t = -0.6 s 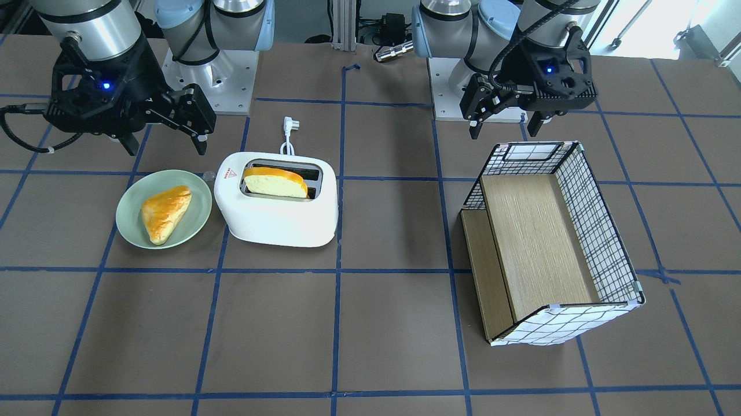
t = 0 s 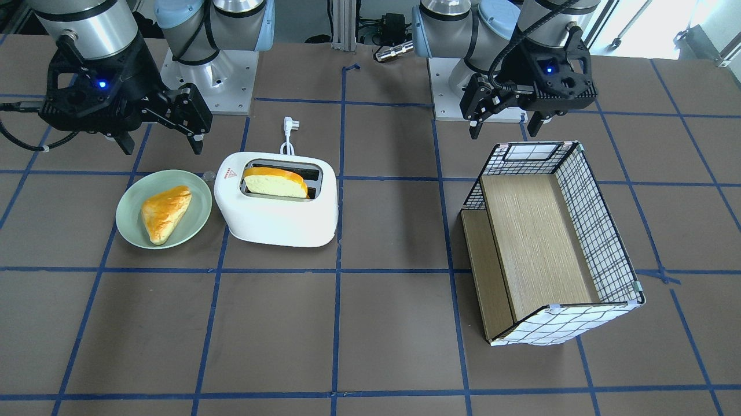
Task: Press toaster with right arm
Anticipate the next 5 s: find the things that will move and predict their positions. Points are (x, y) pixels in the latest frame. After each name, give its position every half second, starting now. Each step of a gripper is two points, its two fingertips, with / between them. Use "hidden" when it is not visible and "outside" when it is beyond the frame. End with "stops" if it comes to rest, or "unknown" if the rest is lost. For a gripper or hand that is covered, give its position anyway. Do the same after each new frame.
robot's right gripper: (197, 151)/(133, 150) (194, 151)/(138, 150) (175, 148)/(166, 148) (163, 143)/(162, 143) (151, 133)/(150, 133) (165, 146)/(165, 146) (185, 162)/(185, 162) (197, 168)/(197, 168) (206, 175)/(206, 175) (207, 178)/(207, 178) (207, 182)/(207, 182)

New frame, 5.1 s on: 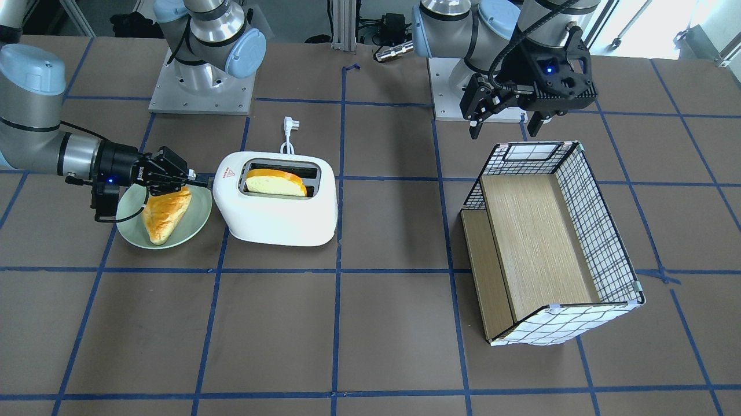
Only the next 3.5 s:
robot's right gripper: (208, 182)/(207, 183) (211, 187)/(211, 187) (206, 187)/(206, 187) (186, 182)/(186, 182) (154, 164)/(153, 164) (162, 138)/(162, 138) (172, 142)/(170, 142) (173, 167)/(138, 159)

